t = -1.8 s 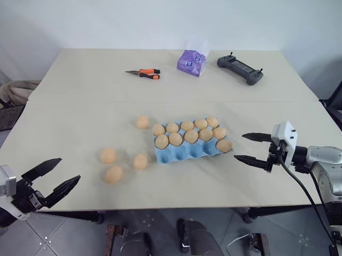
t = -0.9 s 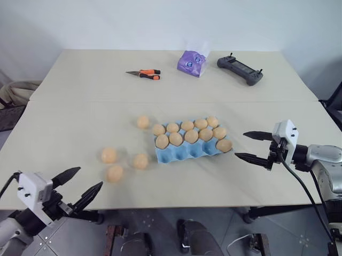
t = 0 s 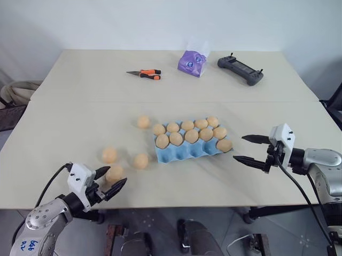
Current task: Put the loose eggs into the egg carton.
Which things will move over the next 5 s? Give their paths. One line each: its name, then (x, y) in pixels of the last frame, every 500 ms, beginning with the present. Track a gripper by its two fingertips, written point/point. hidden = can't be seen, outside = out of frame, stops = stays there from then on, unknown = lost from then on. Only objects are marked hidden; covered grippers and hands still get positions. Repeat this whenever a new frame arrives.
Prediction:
brown egg: (114, 173) (118, 163) (138, 143) (183, 123) (212, 134) (218, 141) (220, 144) (217, 148) stops
brown egg: (110, 155) (111, 154) (114, 153) (118, 152) stops
brown egg: (141, 162) (142, 161) (145, 159) (148, 158) (148, 158) hidden hidden (148, 158) stops
brown egg: (143, 122) (145, 122) (148, 121) (152, 121) (152, 121) (152, 121) (152, 121) hidden (152, 121) stops
left gripper: (111, 167)/(127, 178) (114, 155)/(128, 165) (135, 135)/(148, 146) (181, 115)/(190, 128) (211, 125)/(217, 139) (220, 131)/(225, 146) (223, 127)/(228, 143) (203, 106)/(211, 128) (133, 103)/(150, 123) (83, 126)/(108, 138) (88, 138)/(111, 148)
right gripper: (242, 137)/(232, 156) (243, 138)/(234, 156) (245, 138)/(235, 157) (248, 141)/(236, 162) (251, 152)/(236, 170) (254, 153)/(237, 170) (254, 153)/(238, 170) (252, 148)/(236, 165) (241, 137)/(230, 156) (236, 136)/(226, 156) (235, 135)/(225, 155)

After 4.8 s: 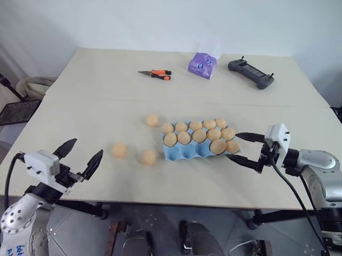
brown egg: (119, 150) (117, 152) (116, 152) (125, 138) (172, 126) (197, 134) (202, 147) (201, 150) stops
left gripper: (77, 139)/(103, 149) (105, 137)/(125, 147) (113, 145)/(128, 153) (122, 131)/(136, 139) (170, 118)/(182, 132) (196, 127)/(206, 142) (206, 137)/(211, 153) (198, 113)/(206, 136) (133, 99)/(150, 119) (118, 144)/(135, 163) (116, 150)/(135, 166)
right gripper: (235, 134)/(226, 155) (235, 136)/(225, 156) (235, 137)/(226, 156) (236, 138)/(226, 157) (240, 141)/(229, 159) (250, 144)/(237, 163) (256, 147)/(241, 164) (251, 143)/(237, 163) (250, 141)/(238, 161) (246, 141)/(235, 161) (248, 146)/(238, 166)

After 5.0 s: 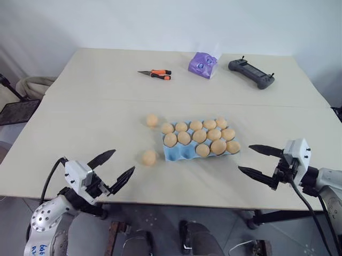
brown egg: (149, 158) (148, 158) (151, 156) (155, 152) (162, 144) (182, 140) (187, 146) (186, 151) stops
left gripper: (116, 150)/(135, 166) (142, 136)/(160, 149) (146, 141)/(163, 151) (151, 143)/(166, 152) (159, 138)/(173, 147) (178, 134)/(191, 145) (185, 136)/(197, 150) (166, 139)/(179, 158) (124, 147)/(139, 166) (97, 124)/(116, 139) (128, 105)/(144, 116)

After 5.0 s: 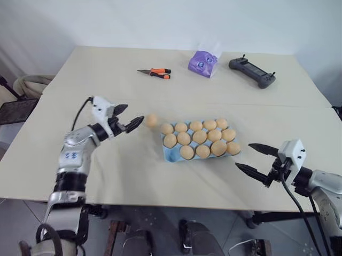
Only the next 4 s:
brown egg: (152, 121) (152, 121) (150, 118) (145, 108) (164, 139) (170, 152) stops
left gripper: (128, 105)/(144, 116) (142, 108)/(156, 118) (145, 115)/(156, 123) (142, 105)/(152, 113) (161, 134)/(169, 146) (169, 141)/(174, 160) (155, 135)/(159, 156) (122, 142)/(126, 165) (107, 153)/(113, 174)
right gripper: (248, 145)/(235, 163) (248, 148)/(234, 166) (248, 147)/(235, 165) (249, 149)/(235, 167) (251, 149)/(236, 167) (252, 149)/(238, 167) (255, 144)/(241, 162) (263, 139)/(251, 159) (265, 139)/(255, 159)

